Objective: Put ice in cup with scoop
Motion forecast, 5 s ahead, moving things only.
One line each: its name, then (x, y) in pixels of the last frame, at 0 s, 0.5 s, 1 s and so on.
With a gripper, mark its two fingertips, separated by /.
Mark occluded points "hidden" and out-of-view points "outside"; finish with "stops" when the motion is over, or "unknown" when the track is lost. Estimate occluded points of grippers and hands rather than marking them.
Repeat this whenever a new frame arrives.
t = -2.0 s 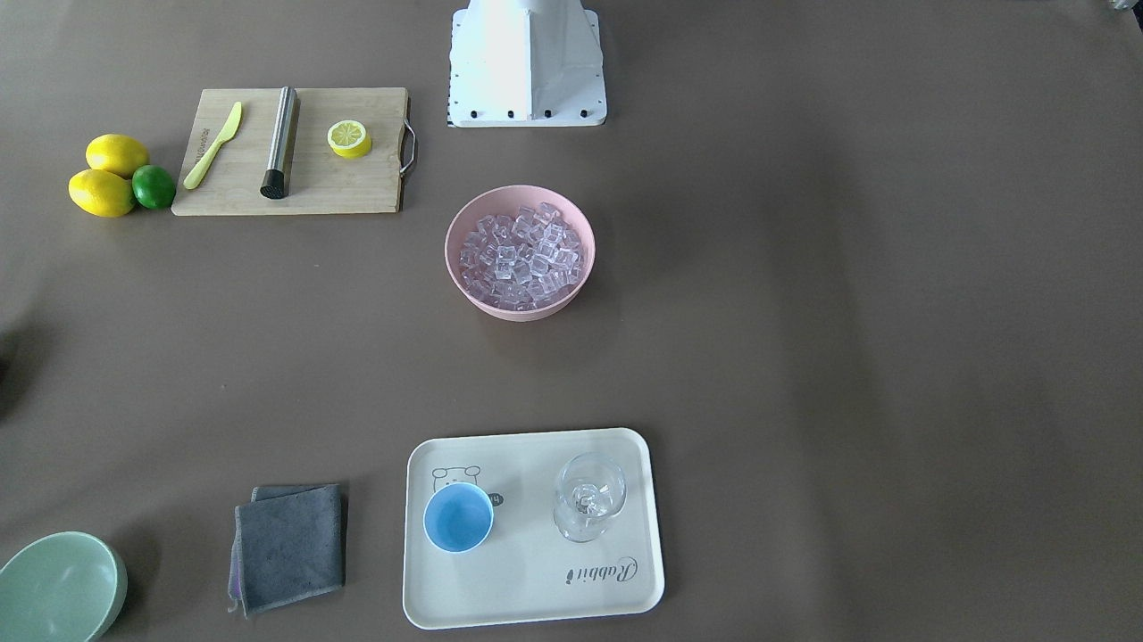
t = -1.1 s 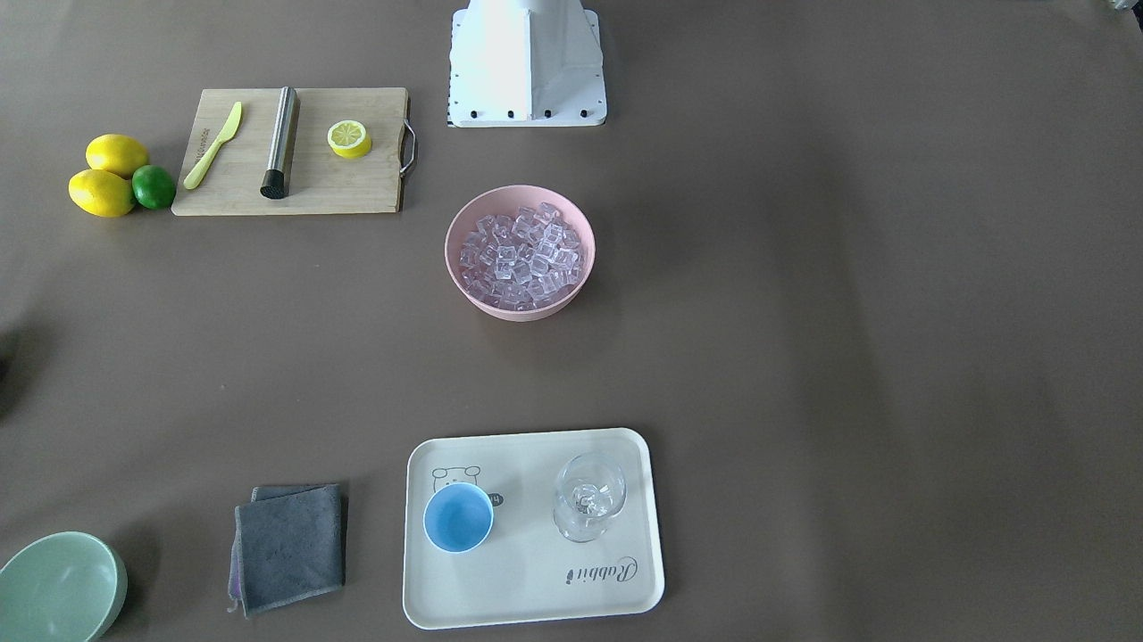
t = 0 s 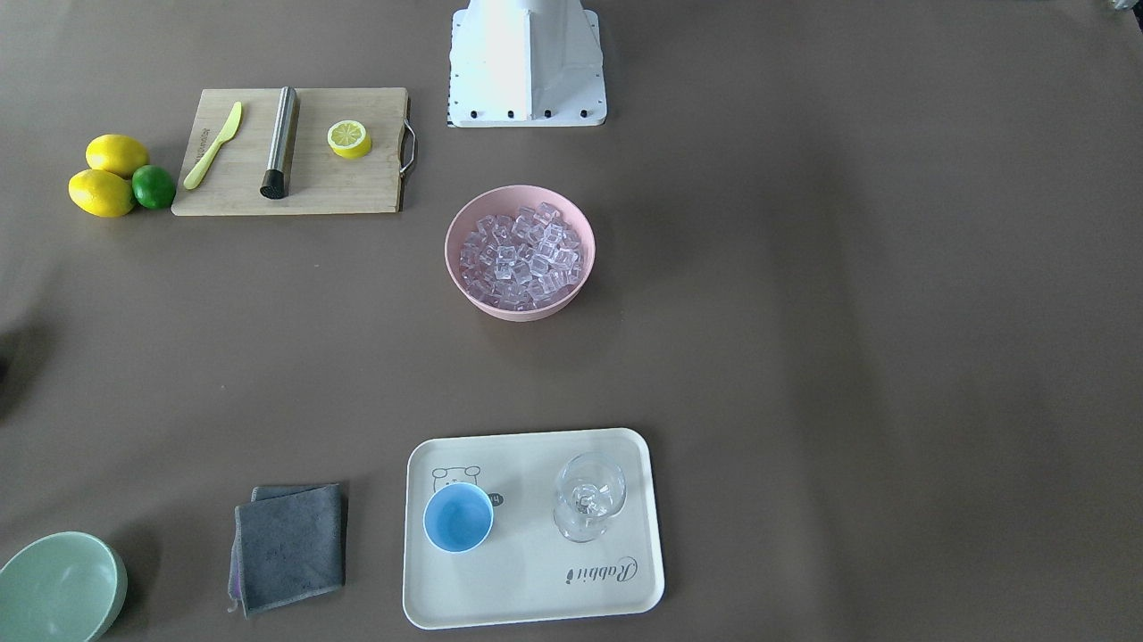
metal scoop: hidden hidden hidden hidden hidden hidden hidden hidden (37, 348) (127, 294) (214, 241)
robot's left gripper: outside outside/(1122, 248) (1112, 291)/(1043, 274) (955, 311)/(896, 274) (803, 307)/(760, 260) (756, 300)/(719, 250) (724, 291)/(695, 239) (666, 270)/(645, 220) (632, 262)/(612, 215) (616, 255)/(597, 210) (608, 254)/(590, 208)
robot's right gripper: outside outside outside outside (6, 286)/outside (6, 295)/outside outside (2, 281)/outside (35, 285)/(16, 292) (47, 262)/(30, 274) (125, 211)/(113, 225)

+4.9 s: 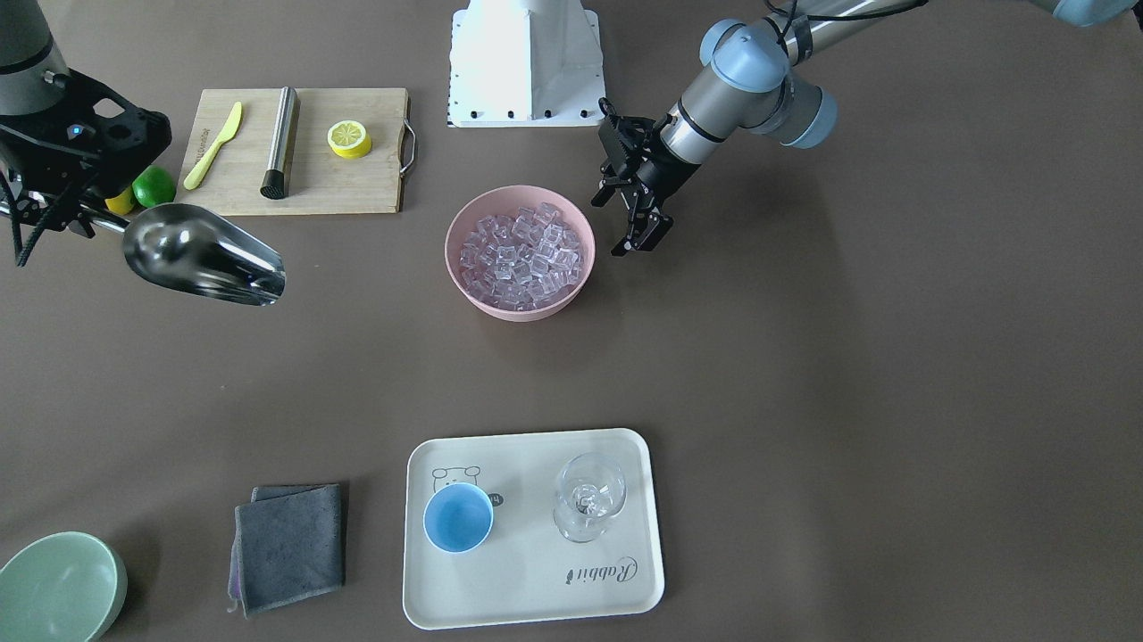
metal scoop: (196, 251) (271, 206) (343, 199) (400, 217) (413, 228) (426, 226) (438, 223) (450, 229) (463, 238) (472, 248) (478, 258)
portion of clear ice cubes: (518, 257) (518, 257) (518, 257) (518, 258) (518, 259) (520, 259) (521, 260) (525, 260) (529, 263) (533, 268) (537, 274)
robot's left gripper: (611, 255)/(592, 209) (602, 253)/(584, 207) (592, 257)/(574, 211) (588, 263)/(569, 217) stops
robot's right gripper: (105, 219)/(92, 233) (163, 182)/(157, 197) (245, 176)/(245, 192) (305, 197)/(306, 214) (319, 205)/(320, 221) (333, 194)/(333, 210) (348, 190)/(347, 205) (364, 197)/(362, 212) (379, 205)/(377, 220) (391, 219)/(389, 233) (401, 234)/(398, 248)

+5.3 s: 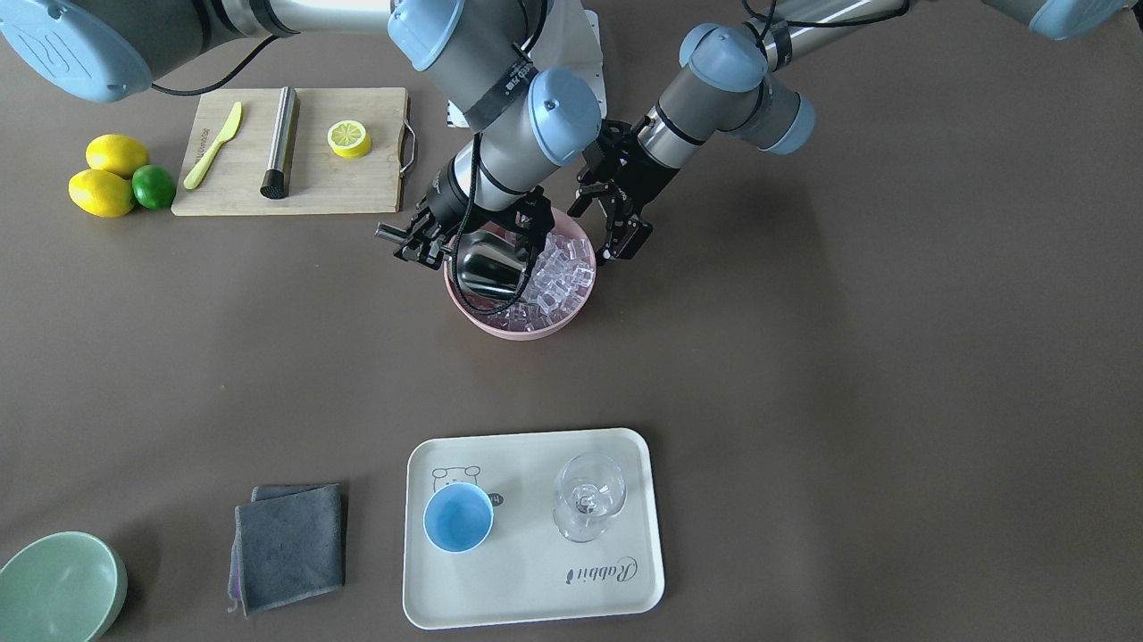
metal scoop: (482, 264) (486, 269) (489, 268) (494, 265) (503, 264) (498, 249) (488, 230) (478, 211) (453, 237) (426, 271) (384, 346)
portion of clear ice cubes: (539, 278) (545, 284) (548, 284) (550, 283) (550, 280) (532, 263) (509, 242) (485, 220) (452, 245) (417, 276) (382, 336)
robot's left gripper: (589, 265)/(569, 220) (593, 268)/(572, 223) (621, 296)/(595, 251) (626, 309)/(599, 265) (623, 324)/(595, 279) stops
robot's right gripper: (404, 241)/(401, 254) (411, 250)/(407, 262) (412, 246)/(407, 257) (415, 239)/(409, 251) (425, 243)/(419, 254) (428, 241)/(422, 252) (419, 232)/(412, 242) (404, 214)/(397, 224) (400, 216)/(391, 226) (364, 253)/(353, 264) (336, 287)/(321, 298)

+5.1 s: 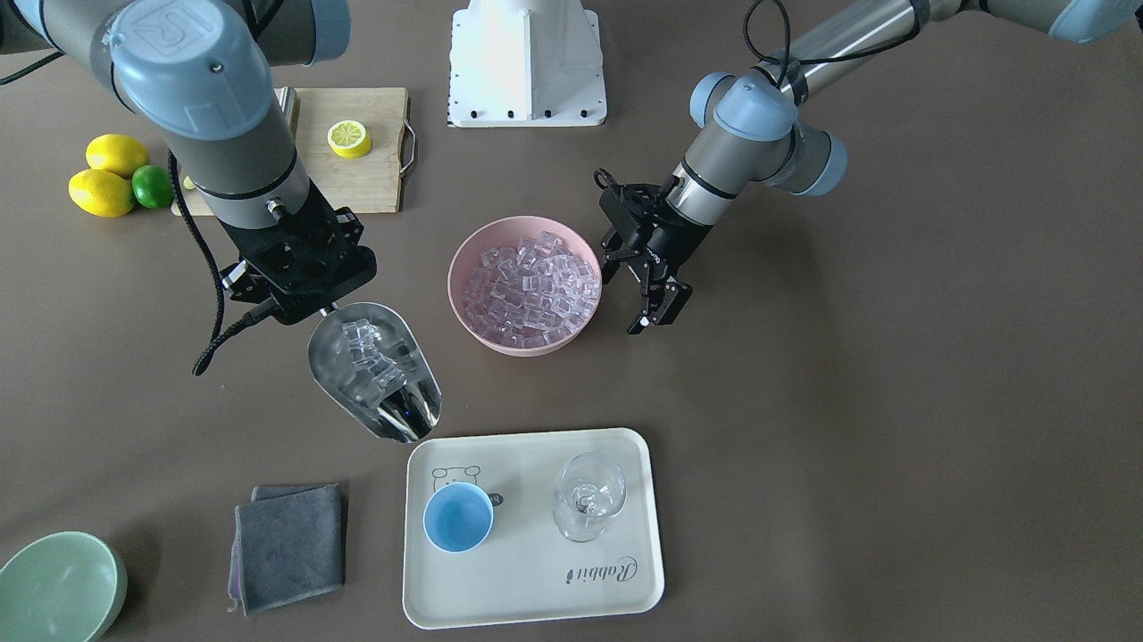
metal scoop: (371, 367) (388, 404) (405, 441) (410, 456) (411, 457) hidden hidden hidden (261, 415) (147, 372) (34, 328)
portion of clear ice cubes: (371, 353) (393, 405) (414, 457) (422, 477) (423, 481) (438, 500) (457, 526) stops
robot's left gripper: (628, 333)/(599, 287) (722, 353)/(686, 301) (909, 352)/(861, 300) (1101, 347)/(1041, 311) outside/(1110, 317) outside outside outside outside outside outside
robot's right gripper: (328, 291)/(311, 301) (342, 304)/(324, 312) (353, 320)/(334, 328) (354, 330)/(336, 339) (354, 332)/(336, 341) (359, 334)/(341, 344) (354, 337)/(336, 347) (262, 310)/(241, 319) (114, 241)/(91, 246) (13, 230)/outside (11, 245)/outside

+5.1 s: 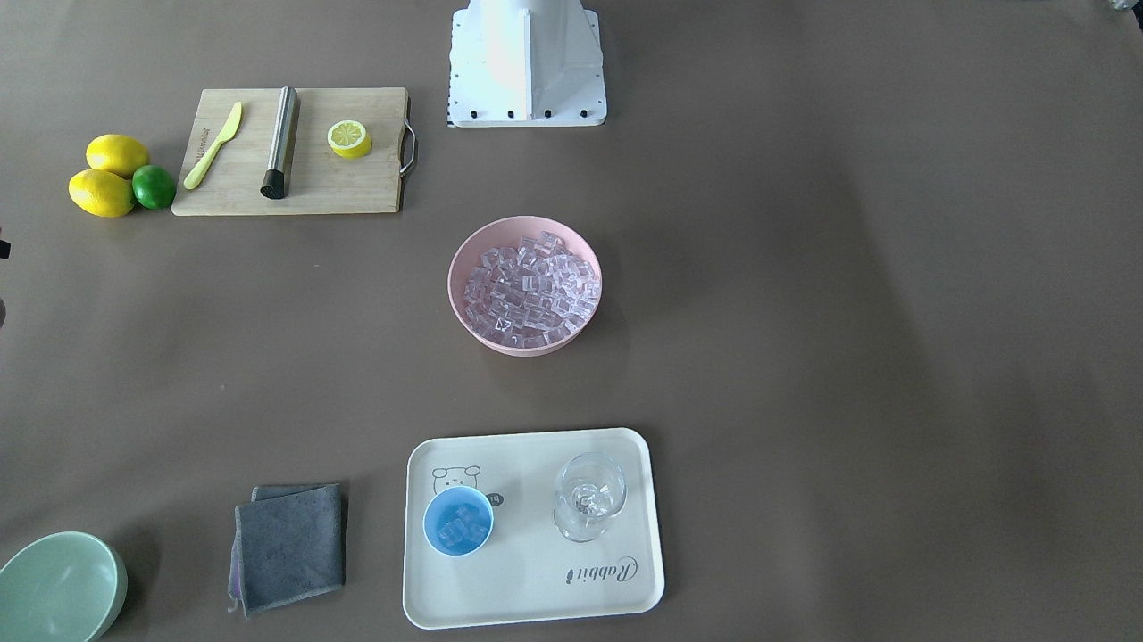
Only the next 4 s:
metal scoop: (0, 316) (0, 321) (5, 332) (13, 346) (19, 355) stops
robot's right gripper: (10, 252)/outside (10, 267)/outside (23, 278)/(9, 278) (45, 278)/(30, 279) (54, 280)/(38, 281) (58, 280)/outside outside outside outside

